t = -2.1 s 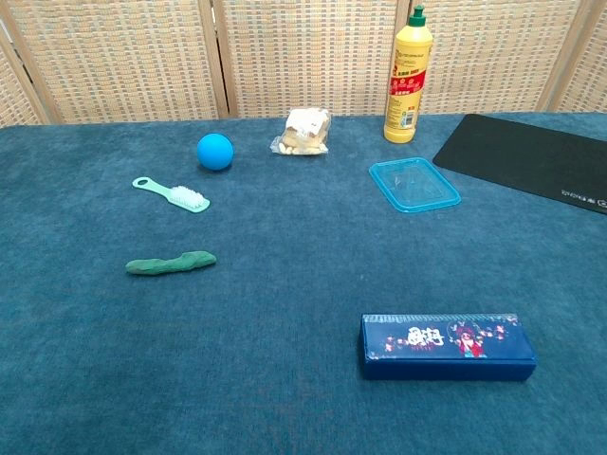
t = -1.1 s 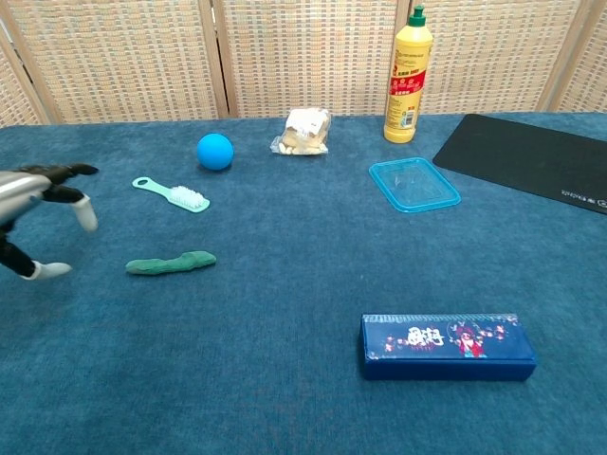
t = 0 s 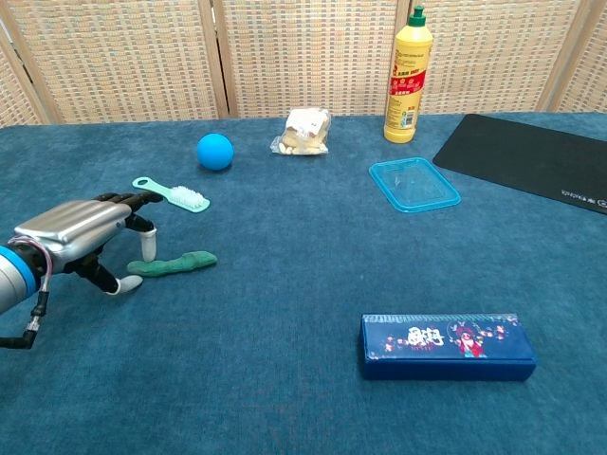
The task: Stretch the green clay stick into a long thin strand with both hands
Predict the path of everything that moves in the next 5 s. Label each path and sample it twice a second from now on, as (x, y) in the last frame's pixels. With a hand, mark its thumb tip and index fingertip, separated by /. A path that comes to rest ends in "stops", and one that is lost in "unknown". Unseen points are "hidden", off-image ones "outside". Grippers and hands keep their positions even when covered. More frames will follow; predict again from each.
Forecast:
green clay stick: (173, 264) (174, 264) (175, 260) (183, 238) (222, 202) (320, 181) (403, 186) (436, 192) (444, 198) stops
left robot hand: (140, 279)/(149, 260) (145, 275)/(151, 260) (147, 271)/(150, 257) (154, 251)/(156, 237) (194, 227)/(193, 212) (291, 214)/(288, 200) (369, 218)/(366, 205) (400, 223)/(395, 210) (408, 229)/(402, 216) (410, 230)/(405, 217) (414, 229)/(408, 217)
right robot hand: outside outside outside outside outside (598, 194)/(544, 111) (517, 189)/(470, 123) (483, 195)/(441, 142) (470, 193)/(442, 150) (466, 194)/(441, 157) (464, 191)/(444, 163)

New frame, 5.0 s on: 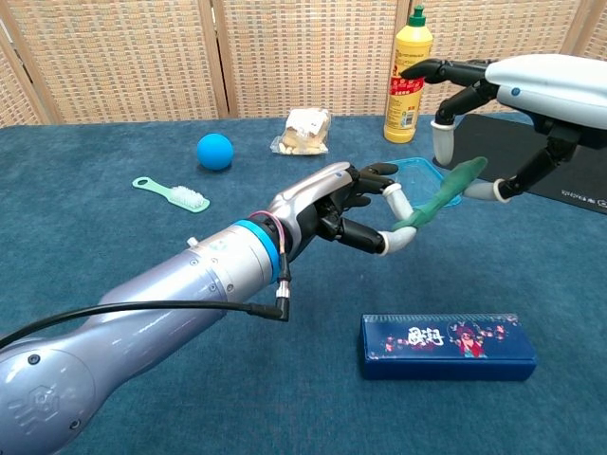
green clay stick: (442, 195) (442, 190) (439, 180) (428, 169) (411, 159) (390, 147) (365, 131) (343, 116) (322, 104) hidden (18, 125)
left robot hand: (414, 229)/(408, 217) (415, 225)/(409, 212) (406, 217)/(400, 205) (367, 201)/(364, 191) (305, 184)/(302, 176) (224, 167)/(222, 161) (129, 140)/(127, 135) outside outside outside outside
right robot hand: (464, 191)/(444, 163) (463, 180)/(450, 168) (465, 169)/(454, 158) (477, 155)/(466, 145) (497, 142)/(486, 133) (528, 126)/(517, 120) (581, 113)/(572, 108) outside outside outside outside

